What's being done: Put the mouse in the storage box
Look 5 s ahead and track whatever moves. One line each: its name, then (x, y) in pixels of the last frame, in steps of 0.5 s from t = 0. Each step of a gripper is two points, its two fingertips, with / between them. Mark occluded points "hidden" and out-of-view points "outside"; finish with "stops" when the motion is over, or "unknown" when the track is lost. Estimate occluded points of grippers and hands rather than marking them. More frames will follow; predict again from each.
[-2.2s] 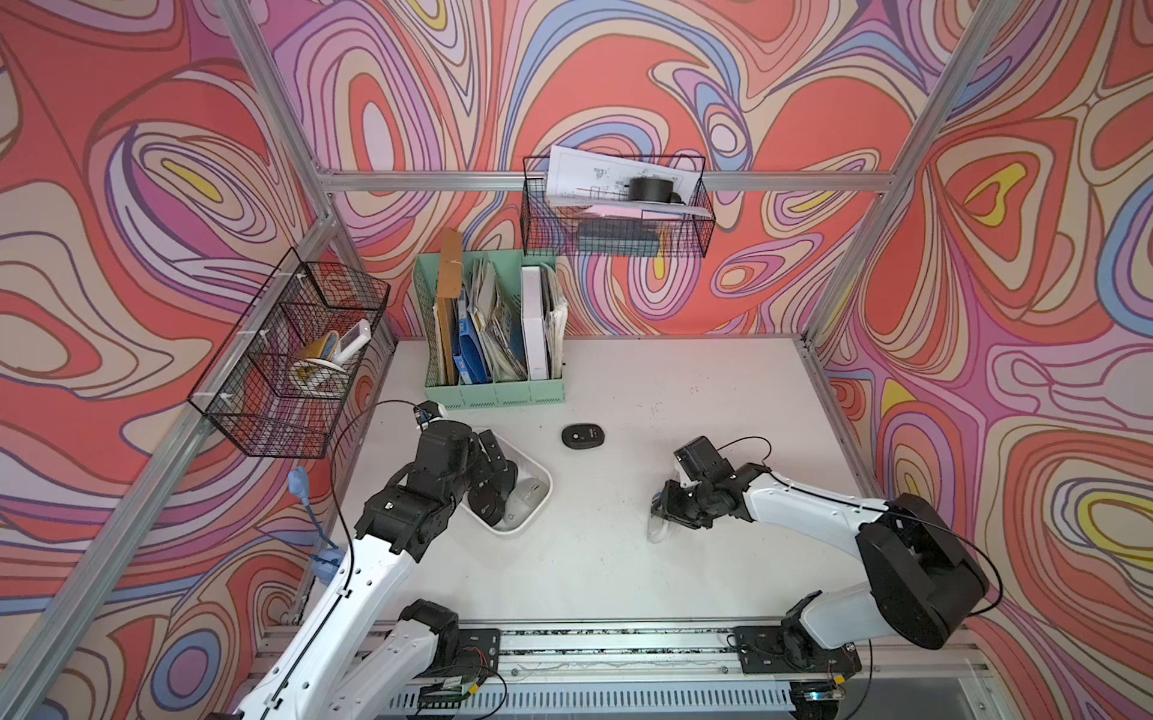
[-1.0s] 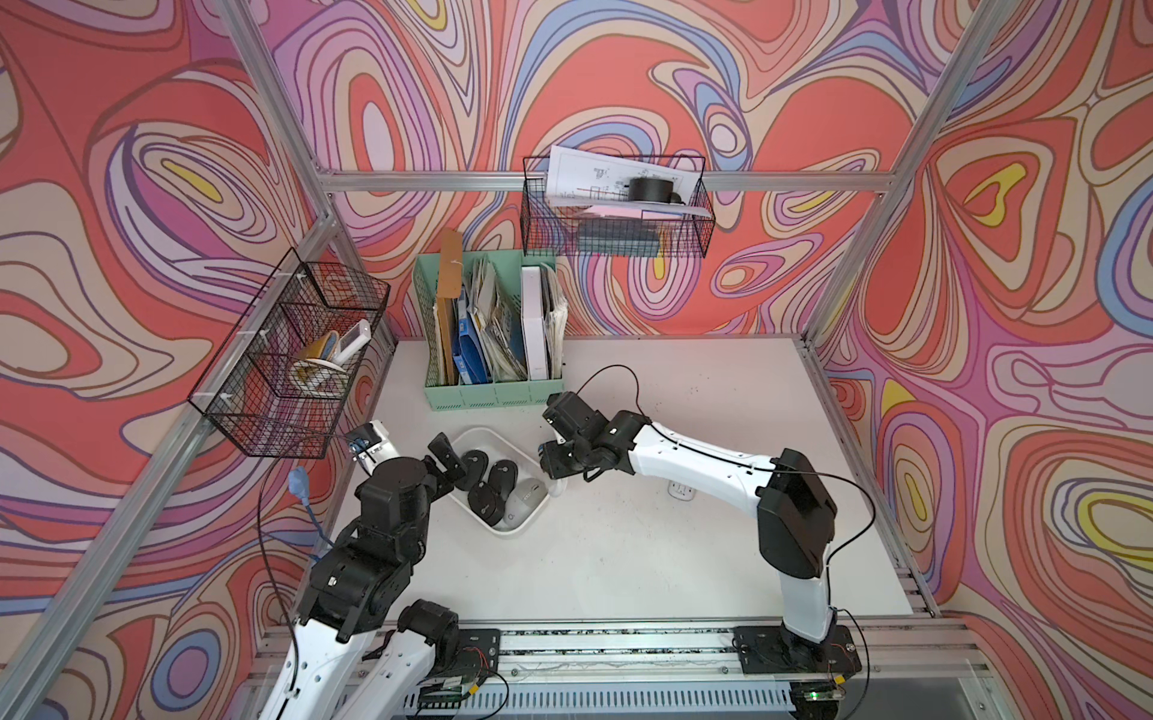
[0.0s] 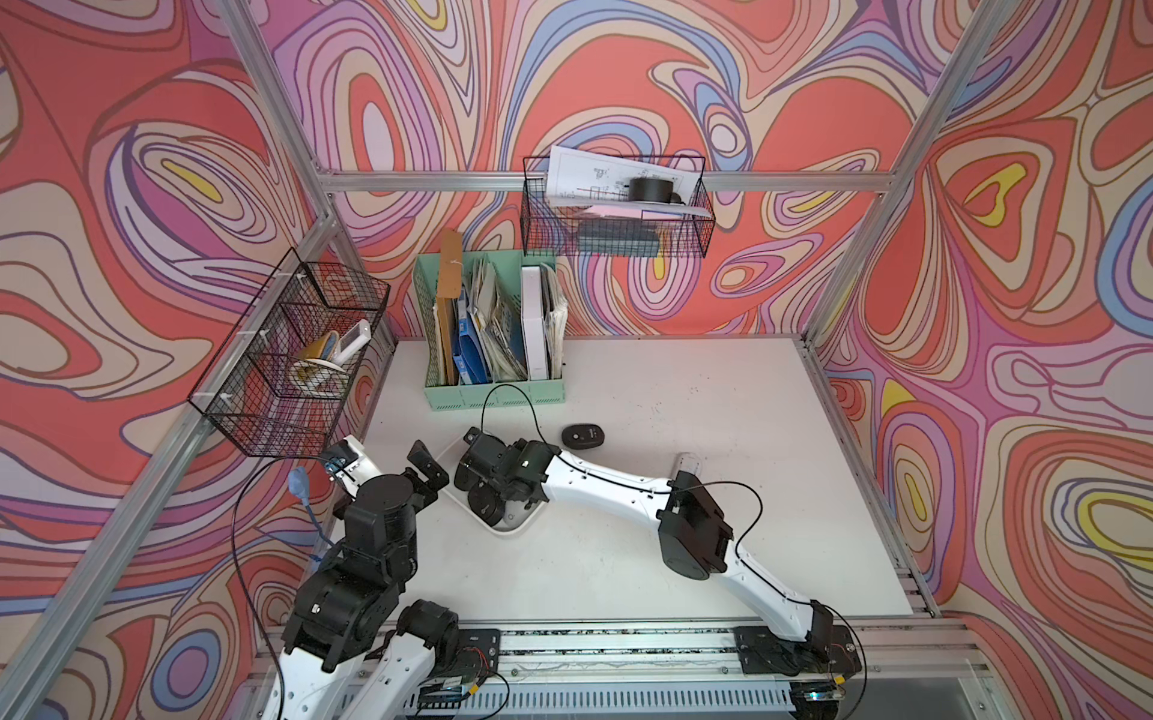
white mouse: (685, 475) (685, 475) (685, 475) (685, 475) (685, 475) (685, 475) (685, 475) (685, 475) (683, 476) (675, 476) (659, 468)
robot's left gripper: (370, 476)/(421, 443) (370, 476)/(421, 442) (372, 475)/(423, 442) (415, 451)/(466, 428) (519, 445)/(565, 437) (611, 472)/(656, 481) (652, 478)/(690, 492) (664, 473)/(699, 486) (673, 476)/(697, 484) (667, 479)/(689, 487) (644, 467)/(667, 471)
robot's right gripper: (513, 466)/(522, 453) (501, 488)/(514, 464) (494, 485)/(516, 459) (574, 446)/(605, 434) (676, 426)/(711, 431) (714, 439)/(753, 455) (742, 445)/(779, 467) (740, 448)/(776, 469) (737, 451)/(773, 472) (735, 450)/(770, 471) (716, 443)/(746, 462)

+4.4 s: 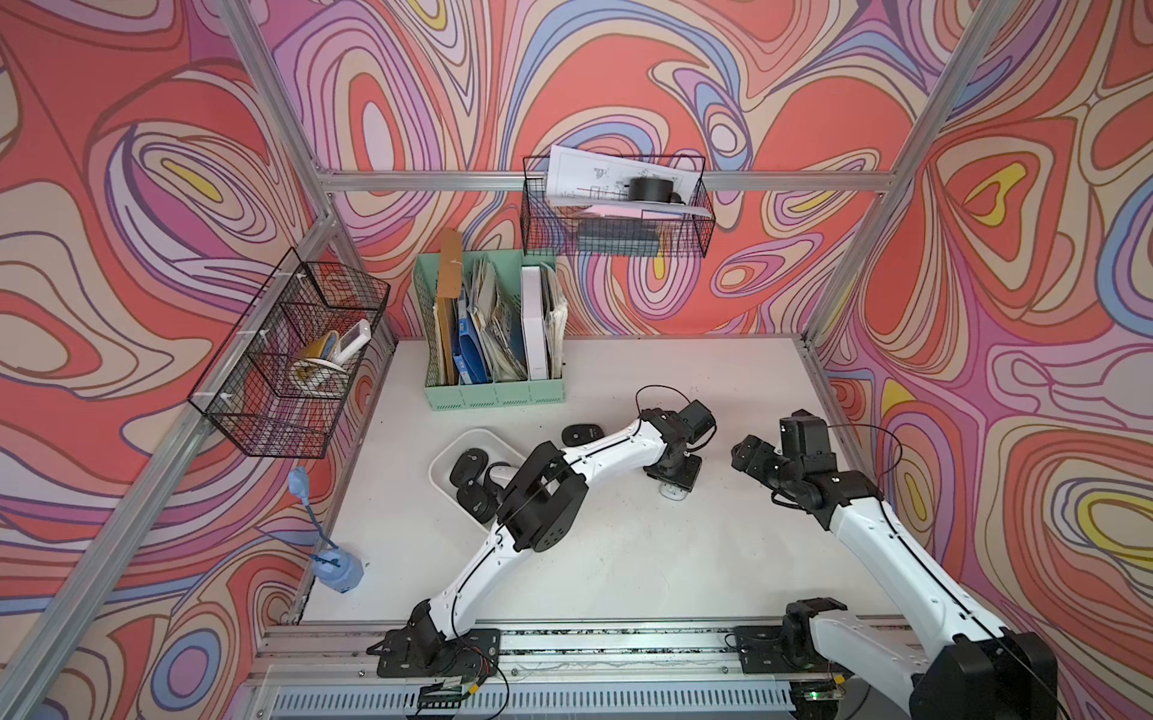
white mouse: (677, 477) (661, 469) (648, 469) (629, 471) (603, 464) (581, 459) (539, 468) hidden hidden hidden hidden
robot's left gripper: (669, 478)/(691, 485) (648, 471)/(671, 476) (638, 476)/(660, 480) (624, 471)/(645, 475) (595, 467)/(617, 471) (558, 455)/(596, 459) (406, 445)/(457, 424) (343, 472)/(401, 441) (339, 474)/(398, 442) (341, 474)/(399, 442) (381, 456)/(439, 432)
robot's right gripper: (736, 451)/(771, 471) (720, 444)/(752, 463) (667, 443)/(691, 455) (634, 445)/(656, 454) (597, 445)/(611, 449) (579, 439)/(587, 440) (521, 443)/(531, 439) (499, 461)/(507, 452) (501, 471)/(508, 460) (481, 499)/(501, 470) (511, 453)/(544, 429)

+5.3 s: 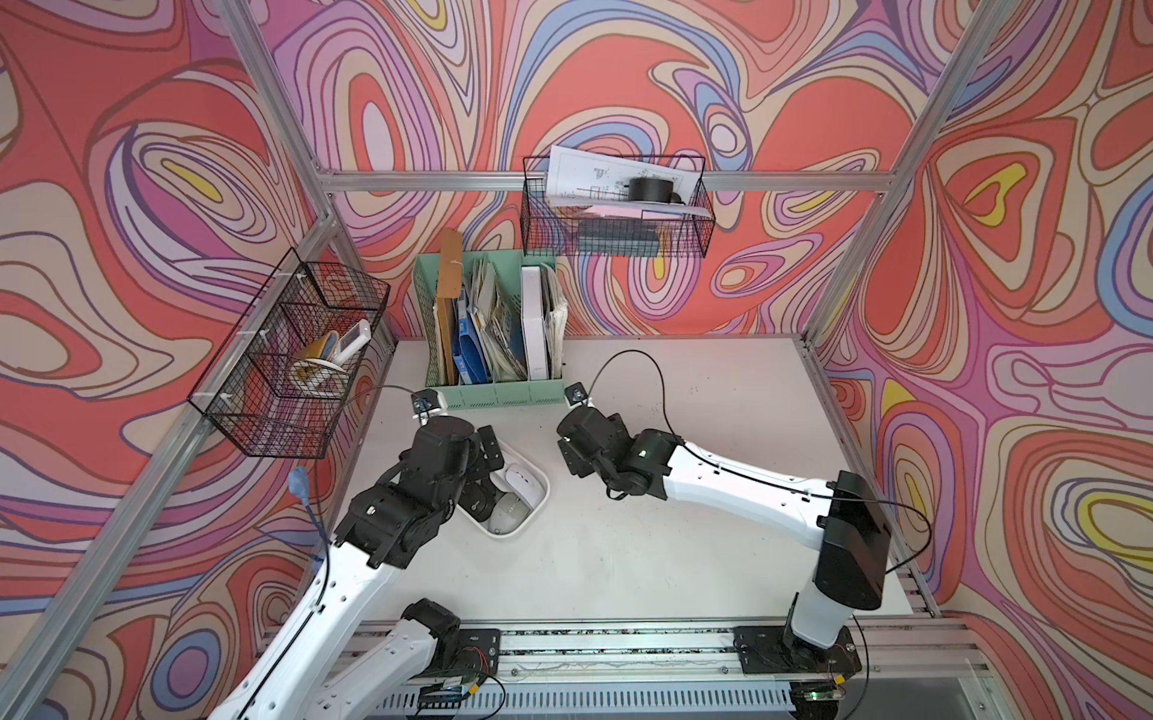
black mouse: hidden (582, 436) (582, 436) (582, 436) (585, 435) (598, 433) (598, 436) (605, 436) (598, 439) (591, 446) hidden
robot's left gripper: (437, 448)/(490, 432) (535, 454)/(579, 450) (554, 447)/(594, 448) (555, 439)/(592, 436) (567, 441)/(596, 438) (584, 438)/(603, 435) (581, 440)/(612, 436) (589, 437)/(614, 435) (598, 436)/(613, 434) (571, 442)/(586, 442) (488, 447)/(506, 445)
robot's right gripper: (568, 442)/(603, 425) (648, 428)/(687, 426) (659, 439)/(696, 440) stops

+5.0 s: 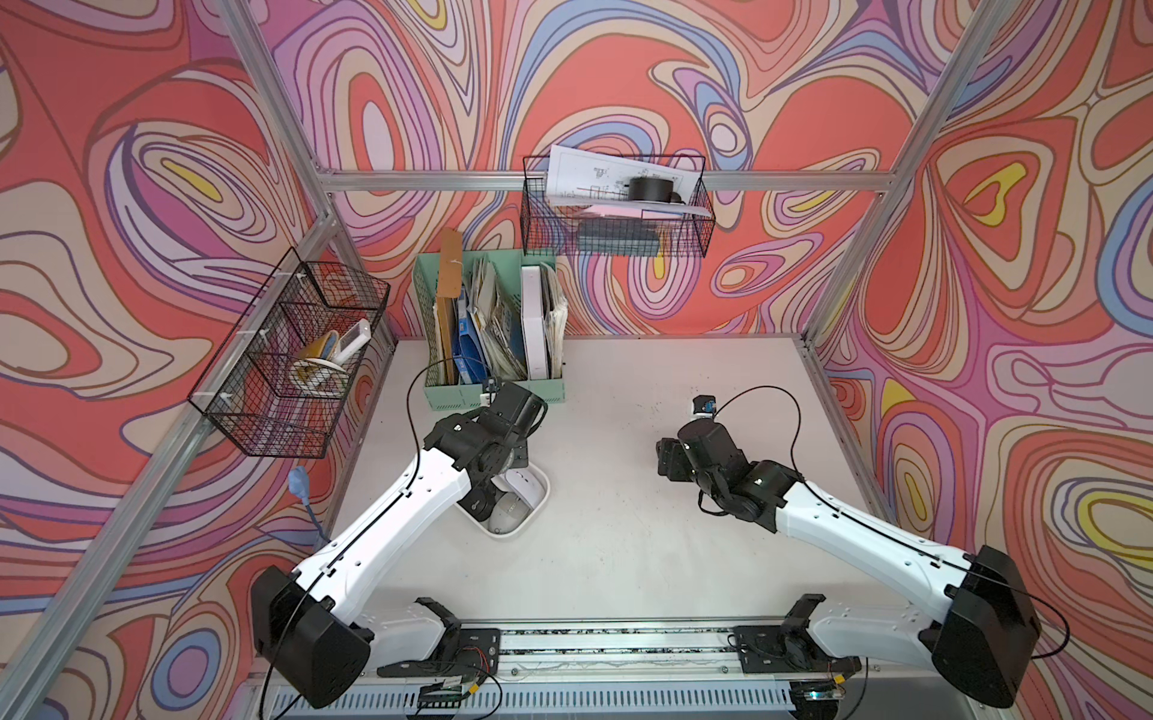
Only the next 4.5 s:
robot's left gripper: (488, 447)/(506, 445) (452, 465)/(470, 463) (461, 473)/(477, 472) (465, 474)/(492, 473) (457, 461)/(498, 454) (437, 455)/(485, 438) (412, 447)/(457, 428) (425, 455)/(470, 446) (423, 449)/(468, 441) (429, 443)/(473, 436)
robot's right gripper: (660, 446)/(697, 447) (667, 446)/(707, 448) (673, 442)/(715, 445) (672, 444)/(714, 447) (672, 444)/(713, 446) (705, 421)/(756, 430) (741, 411)/(789, 425) (746, 426)/(793, 439) (739, 417)/(785, 425) (731, 416)/(776, 422)

